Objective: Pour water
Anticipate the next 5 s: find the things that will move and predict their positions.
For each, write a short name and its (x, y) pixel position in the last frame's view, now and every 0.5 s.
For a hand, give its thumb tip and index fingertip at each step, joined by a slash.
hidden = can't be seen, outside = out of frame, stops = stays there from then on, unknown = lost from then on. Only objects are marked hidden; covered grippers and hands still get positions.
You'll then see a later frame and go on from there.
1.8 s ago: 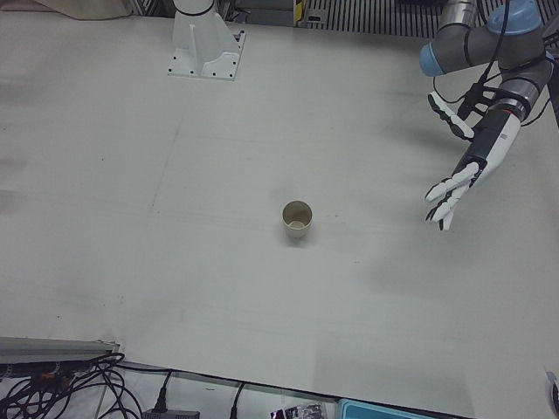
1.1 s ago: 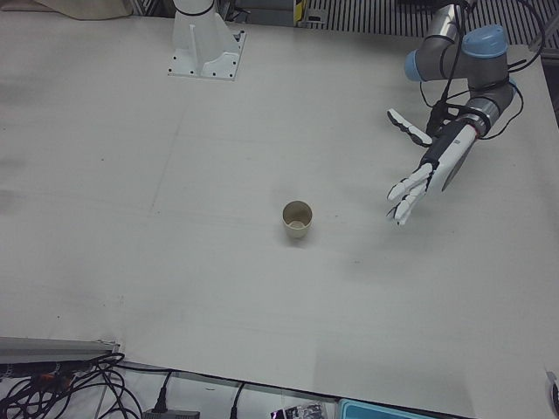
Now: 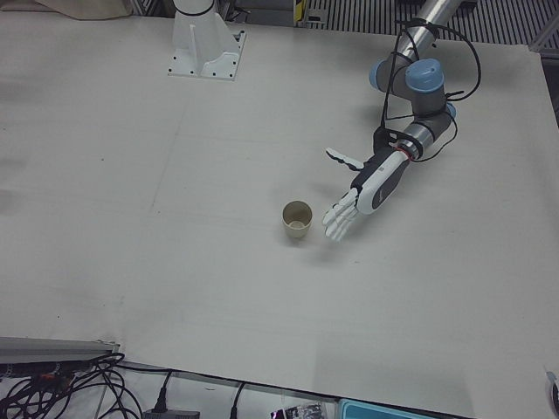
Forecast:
right robot hand: (328, 149)/(323, 223) (319, 158)/(314, 235) (313, 163)/(310, 241) (307, 167)/(307, 243) (298, 172)/(299, 248) (290, 176)/(291, 251) (286, 178)/(284, 253) (281, 181)/(277, 254) (283, 182)/(280, 256) (284, 183)/(283, 258) (286, 186)/(285, 256)

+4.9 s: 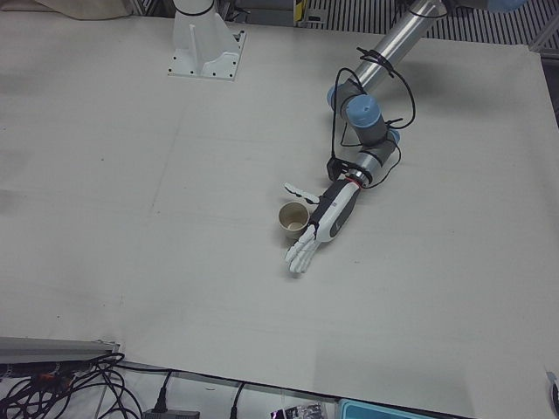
beige cup: (293, 220) (293, 219) (293, 218) (292, 216) (288, 212) (285, 209) (279, 206) (273, 205) (267, 204) stops
right robot hand: (286, 184)/(286, 259) (288, 191)/(283, 248) (290, 198)/(281, 236) (291, 201)/(278, 227) (287, 196)/(274, 224) (283, 192)/(269, 221) (278, 188)/(264, 219) (271, 186)/(257, 218) (265, 184)/(252, 217) stops

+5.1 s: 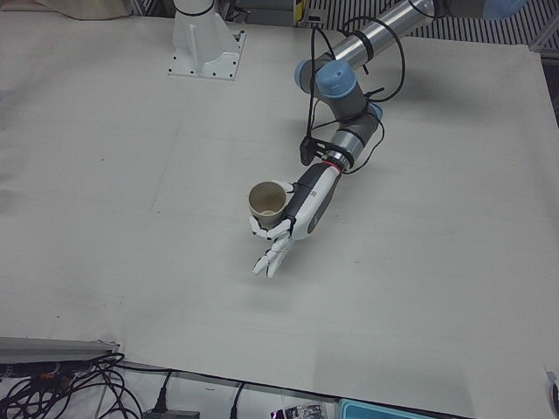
beige cup: (267, 203) (271, 206) (273, 206) (274, 207) (275, 207) (276, 208) (278, 209) stops
right robot hand: (266, 182)/(251, 217) (269, 184)/(254, 219) (270, 185)/(255, 220) (271, 186)/(256, 220) (273, 186)/(257, 221) (275, 187)/(259, 222) (277, 188)/(260, 223) stops

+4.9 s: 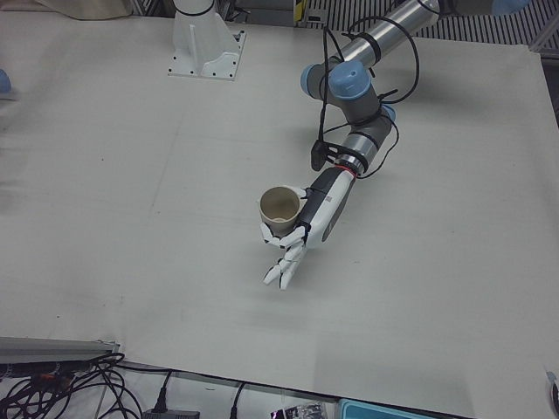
beige cup: (280, 210) (284, 212) (278, 211) (267, 207) (256, 204) (190, 163) (142, 137) (112, 125) (92, 124) (82, 131) (74, 131)
right robot hand: (279, 189)/(262, 224) (282, 190)/(266, 226) (277, 188)/(259, 225) (267, 185)/(247, 221) (257, 181)/(235, 217) (192, 145)/(170, 172) (146, 123)/(122, 145) (118, 114)/(92, 136) (100, 113)/(72, 136) (90, 119)/(60, 143) (82, 119)/(53, 140)

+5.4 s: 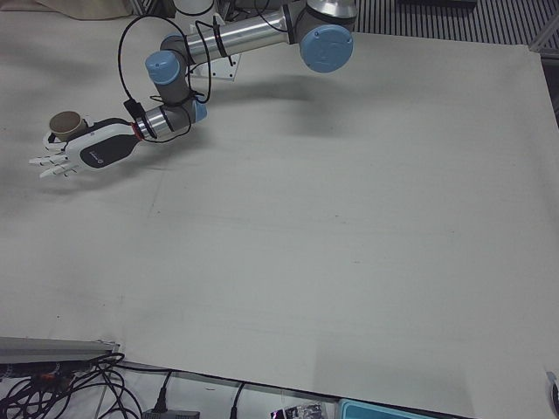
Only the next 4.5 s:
beige cup: (69, 128) (59, 124) (57, 125) (54, 126) (52, 131) (101, 188) (163, 225) (236, 245) (305, 264) (332, 265)
white paper cup: hidden (4, 98) (4, 98) (3, 99) hidden hidden hidden hidden (27, 78) (44, 66)
right robot hand: (77, 117)/(47, 134) (67, 113)/(36, 131) (65, 114)/(33, 132) (63, 114)/(31, 133) (60, 118)/(27, 139) (108, 171)/(77, 197) (168, 206)/(140, 235) (238, 226)/(216, 256) (305, 244)/(288, 275) (328, 246)/(317, 277)

